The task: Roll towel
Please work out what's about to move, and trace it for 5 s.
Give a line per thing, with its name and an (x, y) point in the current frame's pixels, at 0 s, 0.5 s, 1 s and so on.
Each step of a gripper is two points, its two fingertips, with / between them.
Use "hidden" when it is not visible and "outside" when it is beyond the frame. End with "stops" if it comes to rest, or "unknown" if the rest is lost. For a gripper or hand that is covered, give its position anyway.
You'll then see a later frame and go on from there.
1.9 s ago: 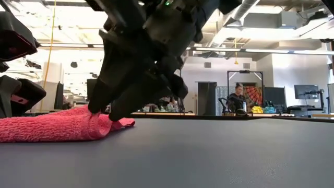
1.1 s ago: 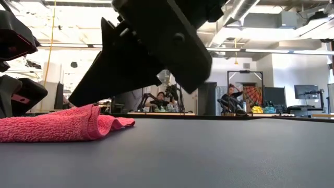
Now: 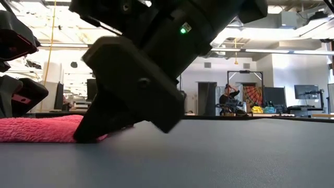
robot's left gripper: outside outside outside outside (51, 115)/(49, 114) (40, 129)/(38, 129) (29, 117)/(27, 117) outside outside outside outside
robot's right gripper: (80, 150)/(88, 139) (57, 138)/(61, 138) (52, 134)/(55, 135) (48, 150)/(51, 150) (45, 148)/(48, 149) (23, 137)/(28, 139) (59, 151)/(63, 152) stops

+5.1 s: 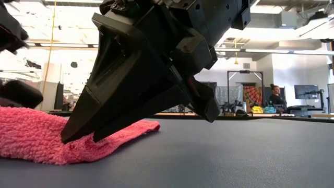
pink towel: (59, 135) (59, 131) (61, 127) (64, 125) (66, 124) (67, 122) (68, 121) (68, 121) (68, 123) (67, 124) (64, 124)
robot's left gripper: outside outside outside outside outside outside outside outside outside (3, 132)/outside (12, 107)/(4, 101)
robot's right gripper: (60, 150)/(64, 151) (65, 153)/(69, 155) (66, 166)/(77, 169) (103, 119)/(112, 124) (119, 129)/(127, 132) (120, 82)/(127, 87) (55, 77)/(57, 79) (47, 88)/(50, 89) (74, 110)/(76, 111) (87, 118)/(89, 119) (93, 165)/(95, 165)

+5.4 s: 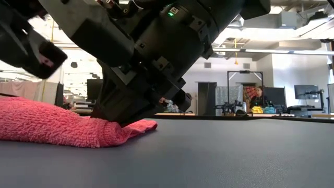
pink towel: (63, 124) (63, 125) (63, 126) (64, 127) (62, 128) (68, 125) (69, 124) (66, 125) (66, 125) (67, 127) (70, 129)
robot's left gripper: (35, 64)/(26, 59) outside (46, 102)/outside (44, 118)/outside (17, 141)/outside outside outside outside outside outside outside
robot's right gripper: (94, 167)/(96, 167) (93, 167)/(95, 167) (93, 169)/(95, 168) (93, 169)/(95, 169) (78, 166)/(83, 166) (76, 89)/(86, 92) (56, 114)/(90, 100) (69, 155)/(94, 132) (72, 164)/(78, 162) (60, 178)/(68, 178) (60, 172)/(69, 173)

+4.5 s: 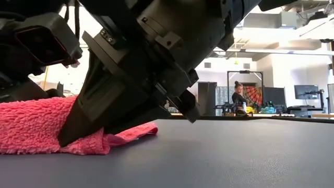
pink towel: (67, 127) (70, 129) (73, 132) (73, 132) (73, 132) (73, 132) (73, 132) (73, 131) (73, 131) (74, 131) (76, 132)
robot's left gripper: outside outside outside outside (4, 71)/outside outside outside outside outside outside outside
robot's right gripper: (60, 178)/(68, 178) (60, 172)/(69, 173) (70, 166)/(79, 167) (74, 169)/(83, 169) (74, 169)/(83, 169) (74, 169)/(83, 169) (74, 170)/(83, 170) (74, 169)/(83, 170) (65, 173)/(85, 174) (129, 125)/(155, 134) (79, 61)/(110, 79)

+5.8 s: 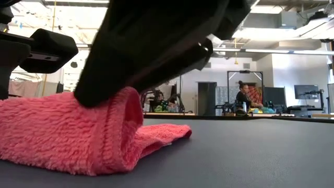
pink towel: (79, 133) (76, 139) (84, 141) (93, 141) (95, 138) (95, 137) (95, 137) (95, 136) (100, 120) (102, 128) (102, 135)
robot's left gripper: outside outside outside (23, 135)/(7, 134) (34, 117)/outside (17, 12)/outside (68, 82)/(24, 109) (65, 99)/(21, 121) (33, 120)/(32, 120) (37, 134)/(36, 134) (15, 143)/(14, 143)
robot's right gripper: (69, 118)/(98, 119) (63, 130)/(72, 133) (105, 161)/(108, 162) outside outside (135, 183)/(138, 183) (134, 182)/(137, 182) (131, 184)/(138, 183) (133, 123)/(144, 128) (169, 102)/(177, 109) (127, 40)/(144, 72)

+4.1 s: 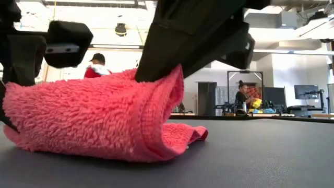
pink towel: (101, 116) (103, 132) (99, 135) (89, 137) (85, 138) (86, 140) (92, 139) (120, 133) (130, 127) stops
robot's left gripper: (32, 124)/(30, 125) (36, 134)/(35, 134) (15, 142)/(14, 142) outside (3, 149)/outside (2, 148)/outside (18, 147)/outside (49, 136)/(46, 135) (69, 138)/(54, 134) (83, 37)/(64, 28) (136, 82)/(120, 87)
robot's right gripper: (138, 98)/(149, 106) (176, 103)/(183, 111) (122, 19)/(136, 52) (122, 175)/(122, 134) outside outside (57, 186)/(58, 186) (185, 149)/(186, 150) (194, 166)/(196, 167) (188, 172)/(189, 173) (187, 172)/(188, 173)

